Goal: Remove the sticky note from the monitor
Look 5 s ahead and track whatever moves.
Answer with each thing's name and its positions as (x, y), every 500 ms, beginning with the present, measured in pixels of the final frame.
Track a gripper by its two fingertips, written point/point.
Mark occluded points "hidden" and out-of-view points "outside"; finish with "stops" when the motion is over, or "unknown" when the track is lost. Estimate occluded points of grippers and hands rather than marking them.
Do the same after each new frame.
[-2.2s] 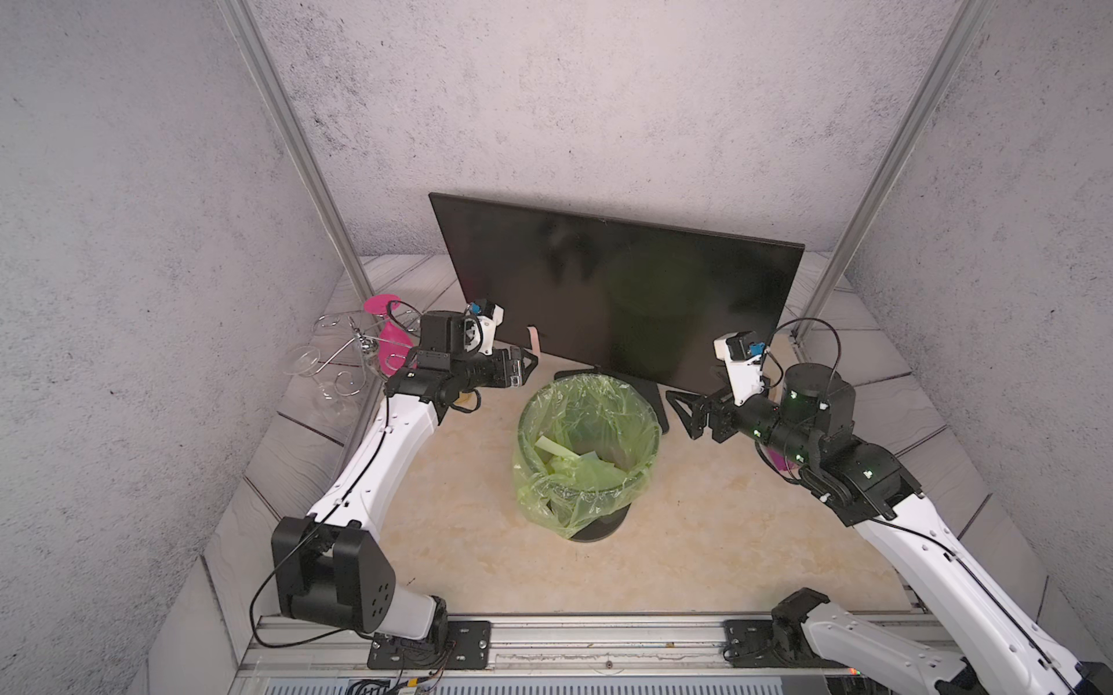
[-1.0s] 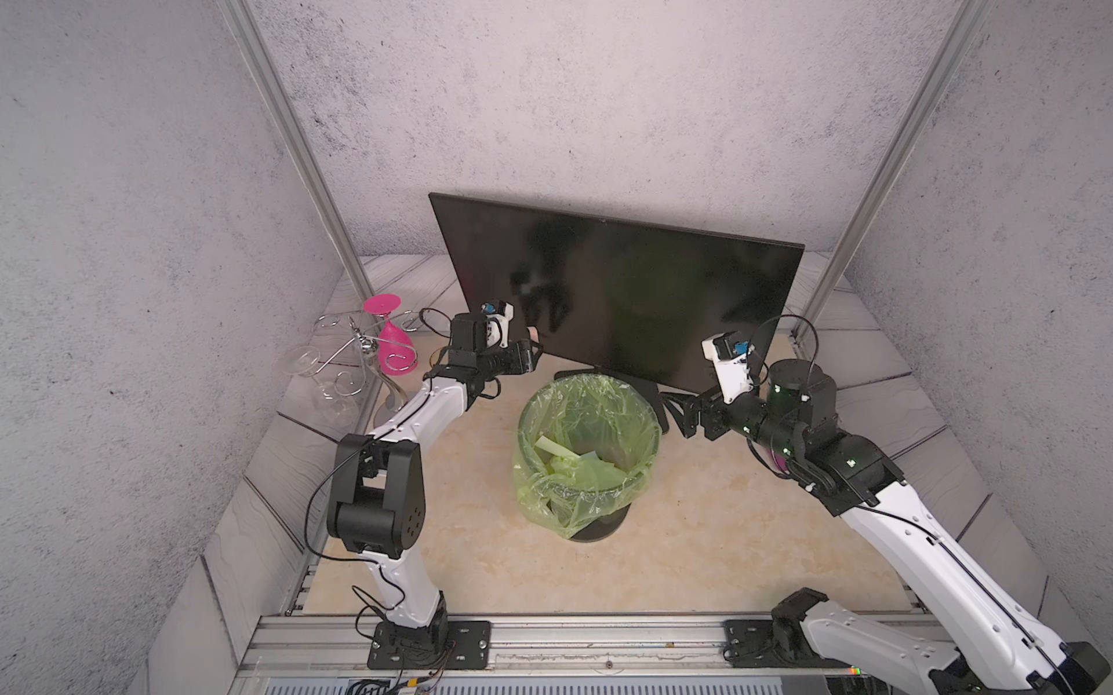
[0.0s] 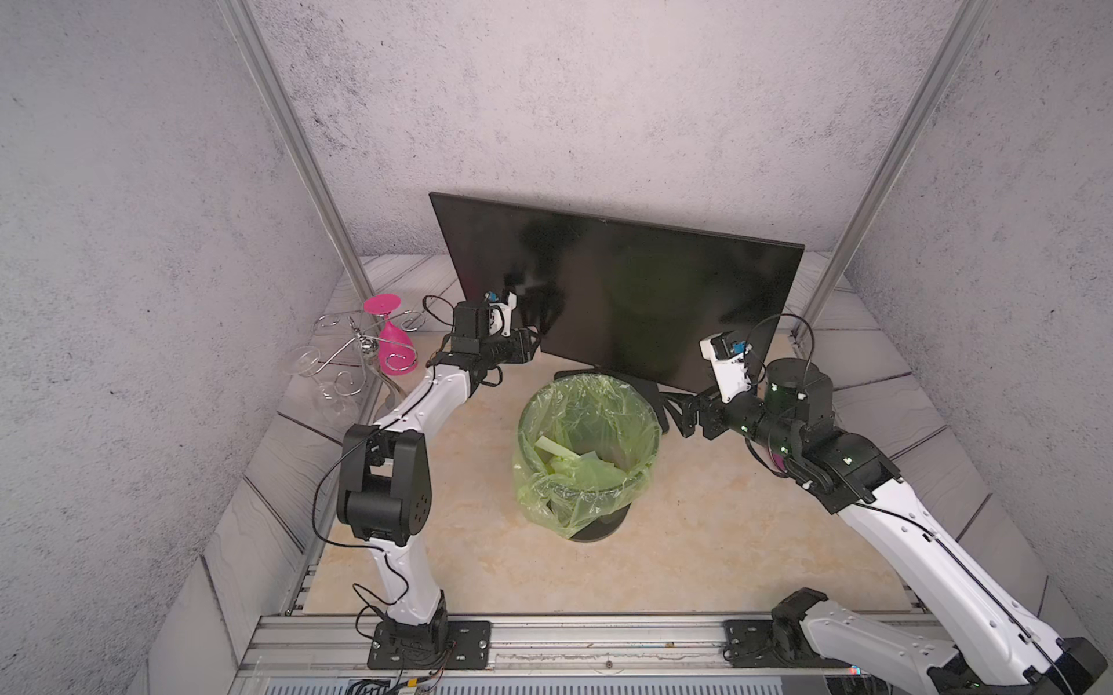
robot's left gripper: (525, 338)/(541, 338) (528, 338)/(538, 337) (533, 338)/(533, 338) (531, 339)/(531, 339) (502, 349)/(503, 349) (454, 416)/(456, 415) (450, 416)/(451, 416) (445, 432)/(446, 431) (434, 427)/(439, 424) (427, 428)/(442, 420) (423, 439)/(438, 426)

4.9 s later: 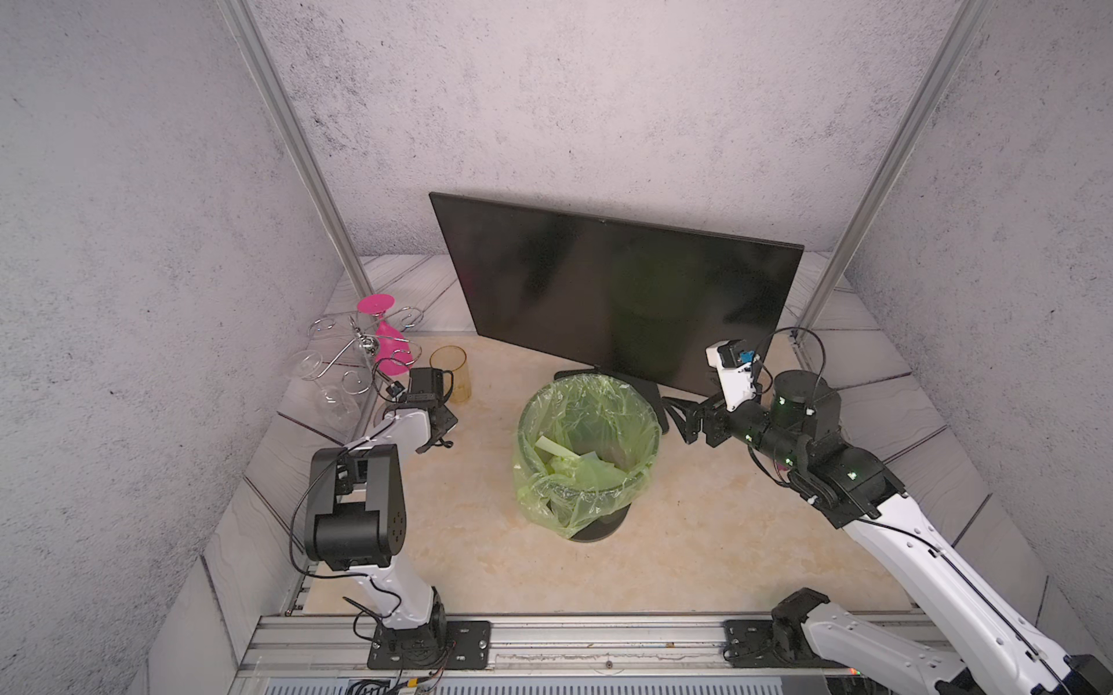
pink sticky note: hidden hidden hidden hidden hidden hidden (461, 393) (539, 400) (595, 399) (595, 406) (601, 421)
robot's left gripper: (424, 436)/(438, 424) (427, 444)/(442, 428) (431, 443)/(445, 428) (436, 437)/(442, 431) (437, 434)/(437, 433) (445, 429)/(446, 428) (453, 429)/(454, 428) (564, 414)/(564, 414) (579, 410)/(606, 419) (564, 412)/(596, 434) (565, 408)/(603, 447)

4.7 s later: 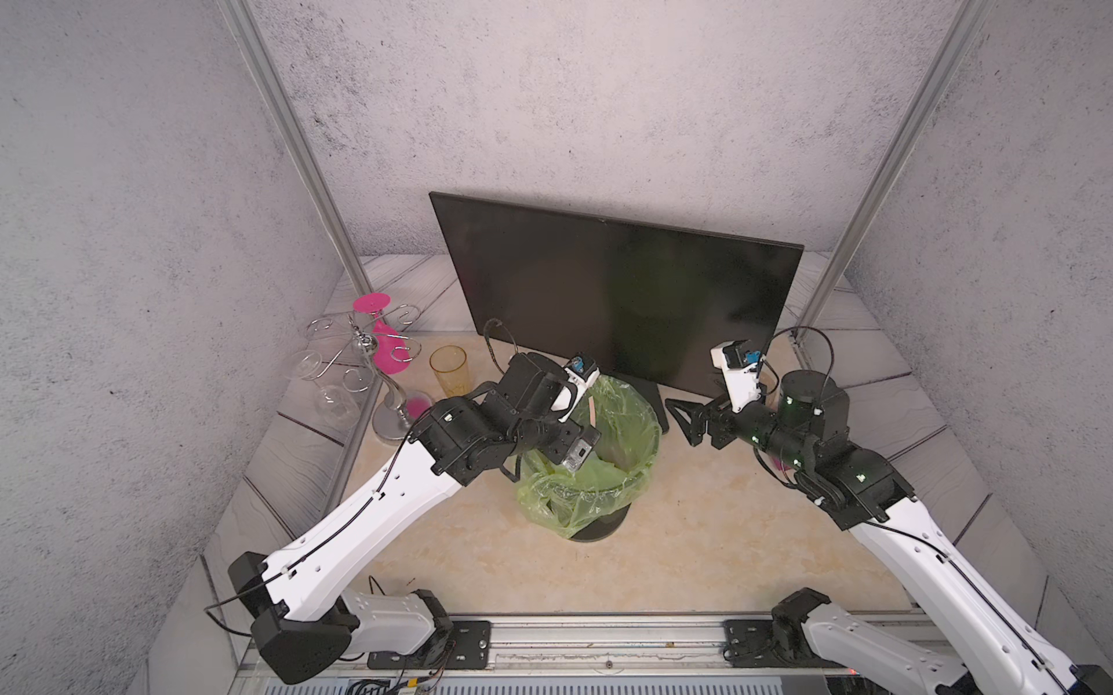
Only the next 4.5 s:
pink sticky note: (593, 414) (607, 426) (616, 432) (615, 437) (607, 442) (600, 447) (591, 455) stops
robot's left gripper: (554, 403)/(595, 437) (571, 410)/(608, 451) (582, 408)/(616, 451) (575, 401)/(611, 441) (571, 403)/(607, 439) (573, 391)/(610, 422) (554, 385)/(594, 410) (430, 399)/(481, 396) (401, 445)/(448, 429) (409, 441)/(453, 431)
robot's right gripper: (665, 400)/(705, 376) (644, 409)/(675, 378) (612, 422)/(638, 388) (614, 422)/(645, 390) (618, 421)/(649, 387) (601, 433)/(628, 395) (613, 436)/(644, 398) (699, 394)/(749, 385) (724, 437)/(774, 444) (747, 437)/(793, 448)

